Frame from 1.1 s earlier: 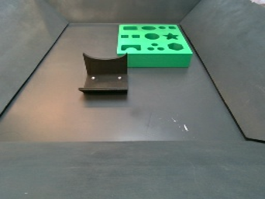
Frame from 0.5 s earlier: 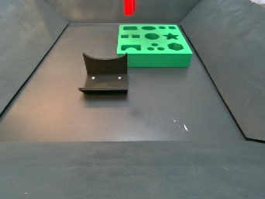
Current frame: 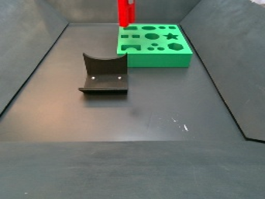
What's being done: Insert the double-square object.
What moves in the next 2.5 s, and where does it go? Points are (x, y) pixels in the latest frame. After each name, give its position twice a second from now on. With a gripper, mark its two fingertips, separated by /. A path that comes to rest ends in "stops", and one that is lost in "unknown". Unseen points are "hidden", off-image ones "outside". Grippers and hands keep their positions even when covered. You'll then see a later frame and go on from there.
red double-square peg: (126, 9) (127, 16) (128, 17) (129, 18) (129, 20) (129, 28)
robot gripper: (131, 4)/(123, 2) (130, 14)/(124, 12) (128, 15)/(126, 13) (127, 16)/(128, 13) (128, 18)/(129, 16) (128, 27)/(129, 24)

